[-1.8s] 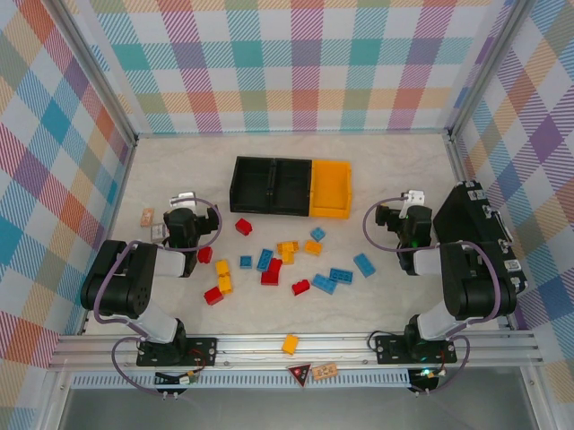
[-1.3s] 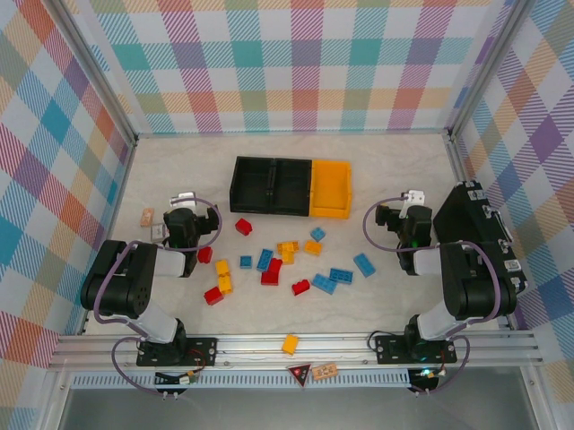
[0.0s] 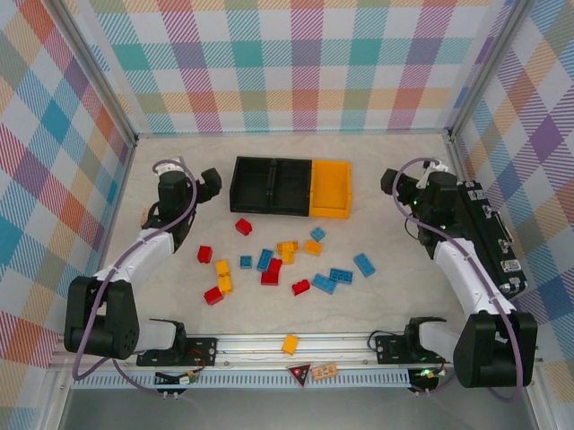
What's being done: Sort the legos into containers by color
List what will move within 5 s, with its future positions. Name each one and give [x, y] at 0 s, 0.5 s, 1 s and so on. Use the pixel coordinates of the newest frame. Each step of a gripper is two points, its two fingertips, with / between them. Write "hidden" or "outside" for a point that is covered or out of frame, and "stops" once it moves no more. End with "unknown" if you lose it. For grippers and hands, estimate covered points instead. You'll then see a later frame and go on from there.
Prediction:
long blue lego brick: [364, 264] [364, 264] [364, 264] [365, 261] [367, 252] [343, 207] [335, 197] [330, 194] stops
robot's left gripper: [184, 185]/[211, 173] [223, 216]/[242, 208] [250, 236]/[271, 234] [254, 240]/[275, 238] [257, 240]/[278, 238] [244, 237]/[267, 234] [237, 243]/[261, 238] [235, 246]/[259, 241] [235, 246]/[259, 242] [236, 247]/[259, 243] [237, 251]/[260, 248]
robot's right gripper: [390, 173]/[417, 184] [371, 222]/[390, 231] [356, 258]/[378, 265] [363, 265]/[377, 269] [363, 251]/[370, 253] [339, 207]/[346, 209] [326, 191]/[333, 192] [324, 194]/[336, 196] [326, 192]/[340, 195] [332, 207]/[347, 209] [318, 240]/[334, 239]

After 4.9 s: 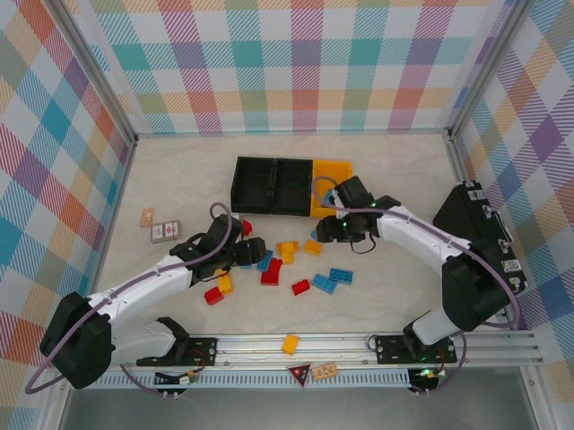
small yellow lego brick: [312, 247] [312, 247] [310, 251] [310, 251] hidden [292, 201] [293, 197] [289, 199] stops
robot's left gripper: [237, 251]/[260, 248] [236, 252]/[259, 248] [236, 254]/[259, 250] [235, 257]/[258, 253] [236, 254]/[259, 249] [233, 251]/[255, 245] [230, 253]/[253, 247] [228, 253]/[251, 247] [229, 245]/[252, 239] [232, 239]/[254, 233] [234, 230]/[254, 224]
robot's right gripper: [322, 236]/[338, 235] [308, 248]/[324, 245] [299, 251]/[314, 246] [304, 252]/[312, 249] [300, 236]/[308, 233] [286, 200]/[295, 198] [286, 194]/[296, 193] [286, 195]/[299, 193] [300, 205]/[315, 204] [315, 233]/[331, 232] [314, 236]/[330, 235]

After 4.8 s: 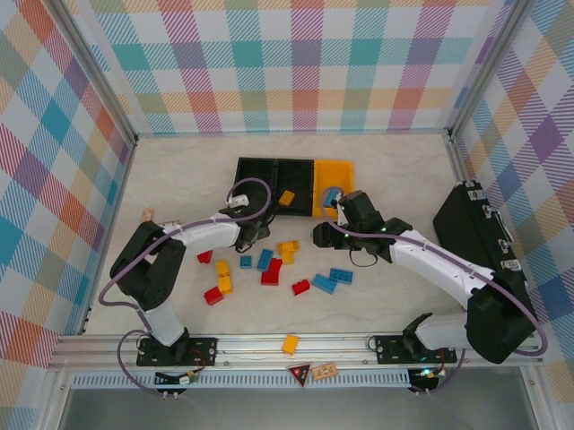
robot's left gripper: [234, 233]/[256, 226] [233, 228]/[248, 223] [232, 227]/[242, 223] [238, 215]/[248, 213] [247, 199]/[256, 197] [247, 197]/[260, 195] [244, 198]/[260, 195] [247, 216]/[263, 213] [252, 238]/[268, 236] [256, 240]/[271, 238] [256, 242]/[271, 240]
robot's right gripper: [316, 237]/[332, 237] [313, 237]/[328, 237] [312, 237]/[327, 237] [311, 238]/[326, 238] [311, 236]/[327, 236] [313, 239]/[328, 239] [316, 238]/[332, 238] [319, 240]/[337, 240] [327, 253]/[348, 252] [327, 270]/[358, 270] [333, 273]/[353, 274]

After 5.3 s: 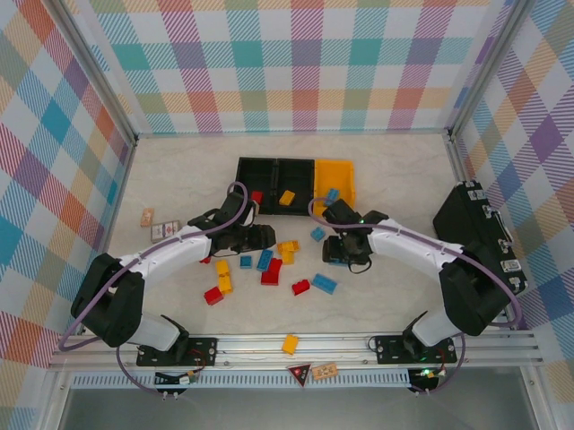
long blue lego brick: [339, 260] hidden hidden [336, 202] [336, 202] [335, 203] [335, 204] [335, 204] [335, 204] hidden [335, 204]
robot's right gripper: [330, 257]/[350, 258] [325, 210]/[344, 210] [325, 191]/[344, 192] [323, 192]/[346, 192] [323, 189]/[347, 190] [326, 209]/[351, 209] [322, 254]/[345, 251] [316, 284]/[336, 278] [320, 289]/[332, 285] [325, 261]/[334, 258] [325, 198]/[333, 199]

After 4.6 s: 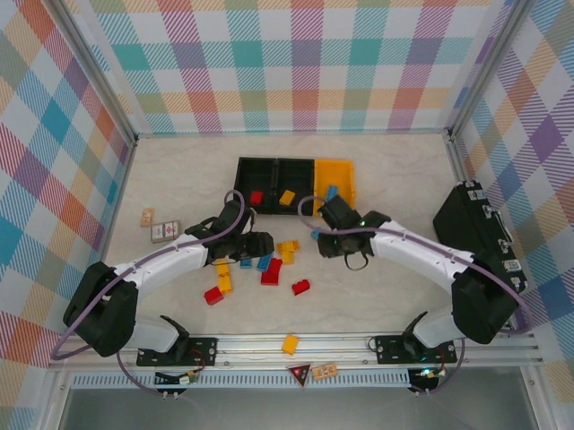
yellow lego brick: [290, 344] [290, 344] [290, 344] [290, 344] [290, 344] [290, 344] [290, 344] hidden hidden hidden [291, 195]
robot's left gripper: [255, 250]/[270, 247] [254, 250]/[269, 247] [253, 250]/[269, 247] [253, 250]/[268, 247] [254, 252]/[269, 248] [248, 261]/[263, 257] [241, 273]/[255, 267] [239, 274]/[254, 268] [238, 277]/[253, 270] [238, 275]/[252, 268] [241, 259]/[256, 253]
robot's right gripper: [325, 247]/[335, 245] [324, 195]/[333, 195] [322, 188]/[330, 189] [320, 187]/[332, 190] [324, 202]/[338, 204] [308, 253]/[322, 249] [294, 323]/[305, 309] [284, 348]/[295, 329] [287, 345]/[294, 333] [289, 272]/[299, 264] [286, 201]/[297, 199]

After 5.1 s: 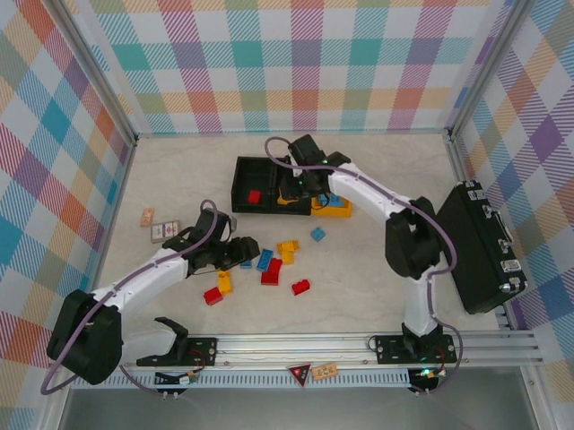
long yellow lego brick: [288, 246] [288, 246] [288, 246] [288, 246] [288, 246] [288, 246] [289, 246] [291, 235] [292, 216] [293, 182] [294, 177]
robot's left gripper: [242, 258]/[256, 251] [243, 254]/[257, 248] [242, 253]/[257, 247] [236, 252]/[252, 245] [258, 243]/[278, 239] [274, 243]/[298, 241] [280, 247]/[303, 246] [283, 244]/[301, 243] [281, 211]/[299, 210] [284, 178]/[302, 177] [285, 176]/[302, 175]
robot's right gripper: [286, 194]/[297, 192] [289, 187]/[300, 185] [288, 188]/[304, 184] [297, 191]/[316, 188] [318, 232]/[339, 231] [327, 244]/[350, 244] stops

